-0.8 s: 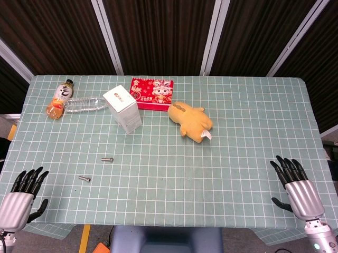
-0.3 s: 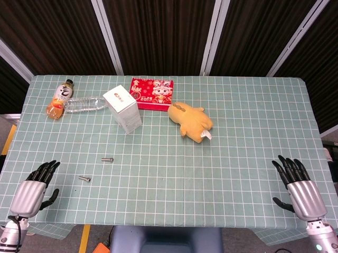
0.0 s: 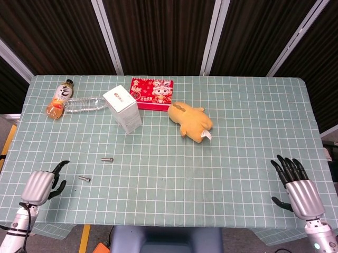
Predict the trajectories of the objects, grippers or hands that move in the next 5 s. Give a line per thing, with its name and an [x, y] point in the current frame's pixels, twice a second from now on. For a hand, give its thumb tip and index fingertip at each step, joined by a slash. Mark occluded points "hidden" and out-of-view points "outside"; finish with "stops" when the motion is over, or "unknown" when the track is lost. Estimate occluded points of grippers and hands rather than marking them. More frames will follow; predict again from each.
silver screw: [85, 179] [85, 179] [85, 179] [85, 179] [85, 179] [87, 178] [91, 179] [95, 181] stops
left robot hand: [65, 181]/[69, 161] [77, 181]/[80, 170] [80, 181]/[82, 174] [81, 180]/[82, 175] [81, 180]/[82, 176] [82, 179]/[83, 176] [86, 180]/[87, 176] [91, 182]/[92, 178] [93, 183]/[96, 178] [91, 179]/[95, 170] [88, 167]/[92, 156]

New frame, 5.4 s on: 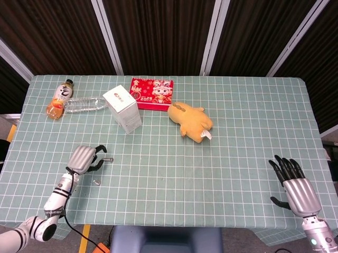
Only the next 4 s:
left robot hand: [102, 160]/[106, 152] [105, 160]/[108, 153] [104, 162]/[106, 156] [104, 162]/[105, 158] [104, 162]/[105, 158] [106, 162]/[106, 159] [108, 162]/[108, 159] [109, 163]/[111, 157] [111, 163]/[114, 155]

